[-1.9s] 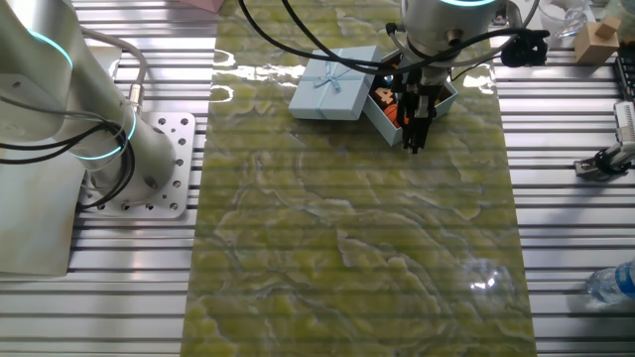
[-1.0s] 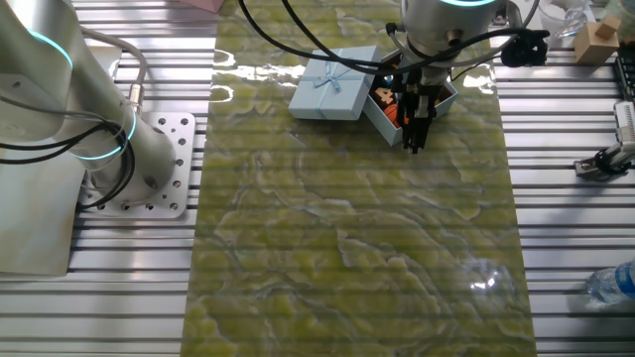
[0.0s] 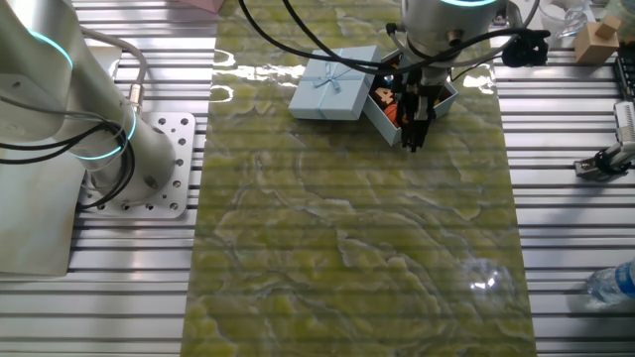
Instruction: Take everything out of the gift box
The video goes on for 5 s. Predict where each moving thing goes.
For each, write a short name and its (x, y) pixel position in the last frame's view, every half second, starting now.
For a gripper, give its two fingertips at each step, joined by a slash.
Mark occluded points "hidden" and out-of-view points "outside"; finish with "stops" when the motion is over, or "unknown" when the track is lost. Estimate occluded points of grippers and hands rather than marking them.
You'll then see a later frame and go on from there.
gripper: (402, 97)/(406, 148) (404, 110)/(408, 139) (403, 124)/(404, 127) (404, 125)/(404, 125) (405, 125)/(405, 125) (405, 125)/(405, 125) (406, 125)/(406, 125) (406, 125)/(406, 125) (406, 124)/(406, 124) (412, 123)/(412, 123) (412, 122)/(412, 122)

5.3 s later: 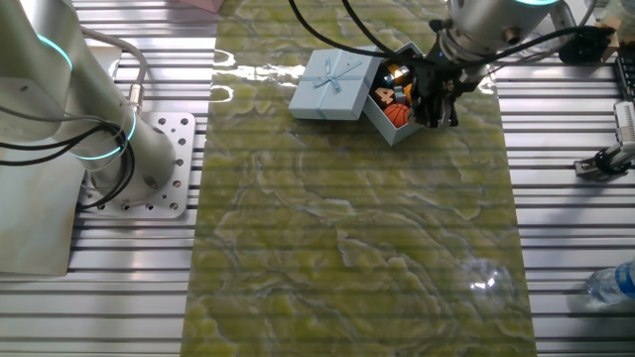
gripper: (413, 122)/(413, 122) (415, 120)/(415, 120) (414, 120)/(414, 120) (415, 119)/(415, 119) (410, 122)/(410, 122) (398, 124)/(398, 124) (390, 123)/(390, 123) (396, 120)/(396, 120) stops

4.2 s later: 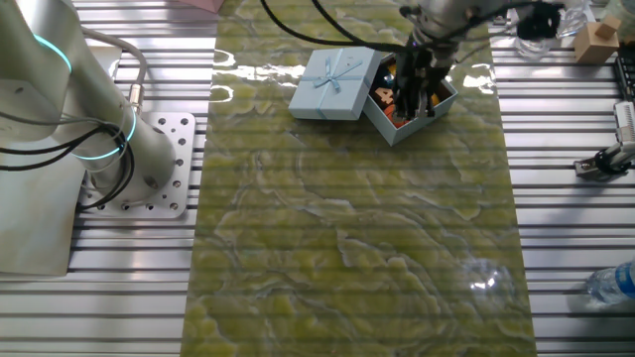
gripper: (397, 120)/(397, 120) (396, 121)/(396, 121) (399, 120)/(399, 120) (398, 120)/(398, 120) (398, 120)/(398, 120) (400, 119)/(400, 119) (405, 118)/(405, 118) (405, 117)/(405, 117) (414, 113)/(414, 113) (420, 108)/(420, 108) (430, 99)/(430, 99)

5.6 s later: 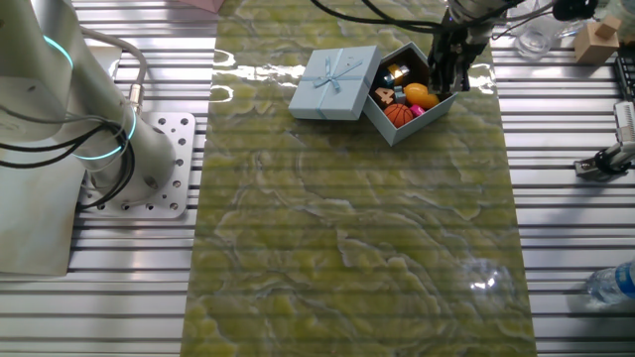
gripper: (432, 92)/(432, 92) (434, 89)/(434, 89) (432, 84)/(432, 84) (429, 79)/(429, 79) (421, 82)/(421, 82) (419, 81)/(420, 86) (418, 74)/(421, 92) (419, 75)/(422, 93) (422, 82)/(425, 100) stops

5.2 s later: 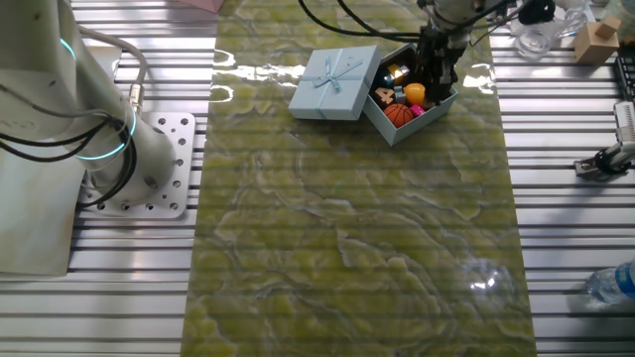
gripper: (421, 78)/(427, 103) (428, 72)/(434, 98) (429, 73)/(434, 99) (432, 71)/(437, 97) (433, 66)/(438, 93) (431, 72)/(435, 92) (432, 73)/(436, 91) (433, 76)/(436, 88) (433, 78)/(434, 87) (428, 78)/(430, 87) (417, 75)/(420, 92)

